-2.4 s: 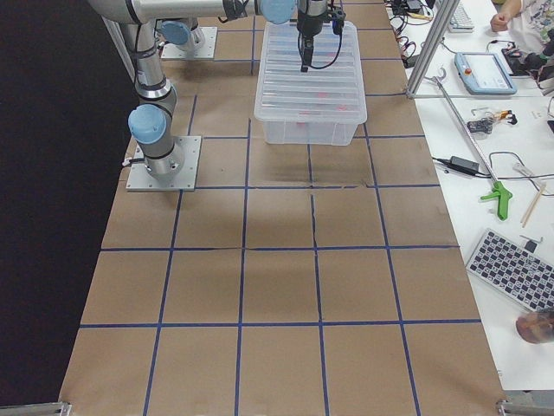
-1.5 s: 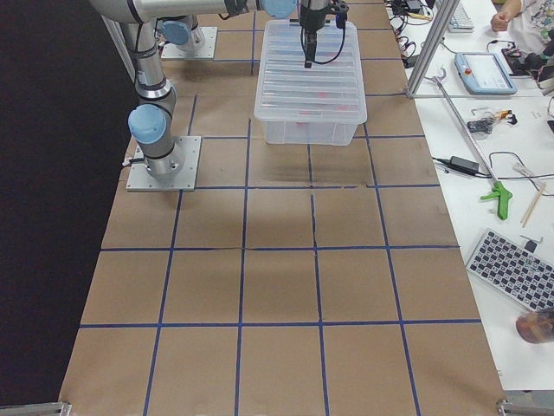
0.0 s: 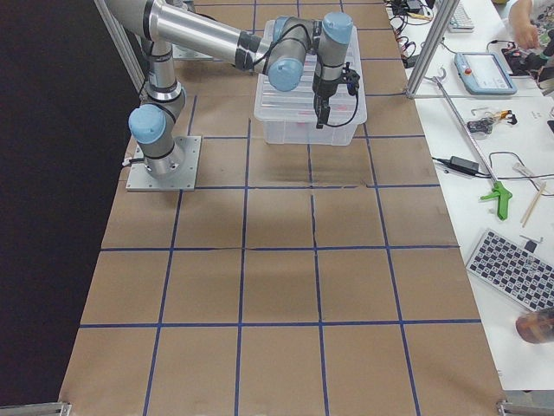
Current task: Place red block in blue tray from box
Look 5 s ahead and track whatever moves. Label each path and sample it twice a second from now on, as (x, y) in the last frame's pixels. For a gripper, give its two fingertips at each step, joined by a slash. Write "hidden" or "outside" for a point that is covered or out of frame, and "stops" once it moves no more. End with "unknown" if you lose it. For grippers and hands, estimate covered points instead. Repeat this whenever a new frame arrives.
clear plastic box lid: (311, 69) (311, 69) (311, 69) (311, 71) (311, 75) (311, 80) (311, 85) (311, 91) (311, 97) stops
robot's right gripper: (317, 105)/(320, 124) (308, 118)/(309, 136) (303, 117)/(304, 136) (301, 119)/(304, 138) (300, 123)/(307, 141) (301, 129)/(306, 148) (301, 137)/(305, 157) (301, 144)/(303, 165) (299, 154)/(301, 175) (300, 150)/(302, 171) (309, 103)/(309, 122)

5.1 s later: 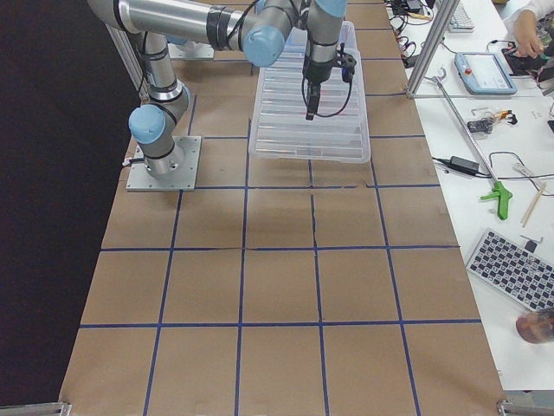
robot's left gripper: outside outside outside/(298, 2) outside/(291, 7) (302, 11)/(284, 16) (305, 17)/(287, 19) (317, 33)/(298, 35) (316, 44)/(298, 45) (314, 55)/(297, 54) (313, 60)/(297, 59) (311, 63)/(299, 62)
robot's right gripper: (310, 94)/(309, 113) (305, 49)/(301, 66) (303, 43)/(300, 61) stops

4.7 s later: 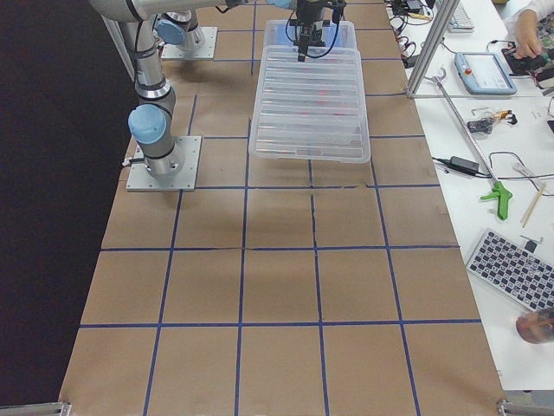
robot's left gripper: (313, 61)/(298, 60) (309, 63)/(302, 63) (313, 51)/(306, 51) (313, 26)/(305, 26) (317, 6)/(309, 7) (317, 1)/(309, 1) outside/(311, 0) (319, 12)/(312, 12) (315, 26)/(308, 27) (313, 33)/(306, 34) (319, 29)/(304, 30)
robot's right gripper: (304, 44)/(301, 61) (304, 44)/(301, 61) (304, 44)/(301, 61) (304, 44)/(301, 61) (304, 44)/(301, 61) (304, 44)/(301, 62) (313, 68)/(312, 88) (307, 125)/(305, 146) (295, 164)/(291, 186) (292, 175)/(287, 197) (299, 166)/(293, 188)

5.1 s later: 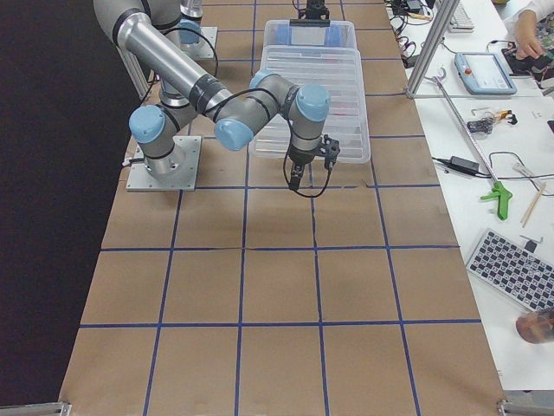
clear plastic box lid: (311, 101) (311, 97) (311, 92) (311, 87) (311, 82) (311, 77) (311, 73) stops
robot's left gripper: (321, 27)/(305, 28) (328, 9)/(312, 11) outside/(319, 1) outside outside outside outside stops
robot's right gripper: (300, 164)/(294, 187) (300, 158)/(295, 181) (299, 152)/(296, 174) (299, 146)/(297, 167) (299, 139)/(297, 160) (300, 133)/(298, 153) (300, 129)/(298, 150) (300, 125)/(298, 146) (302, 122)/(301, 143) (309, 98)/(310, 119) (311, 49)/(310, 69)

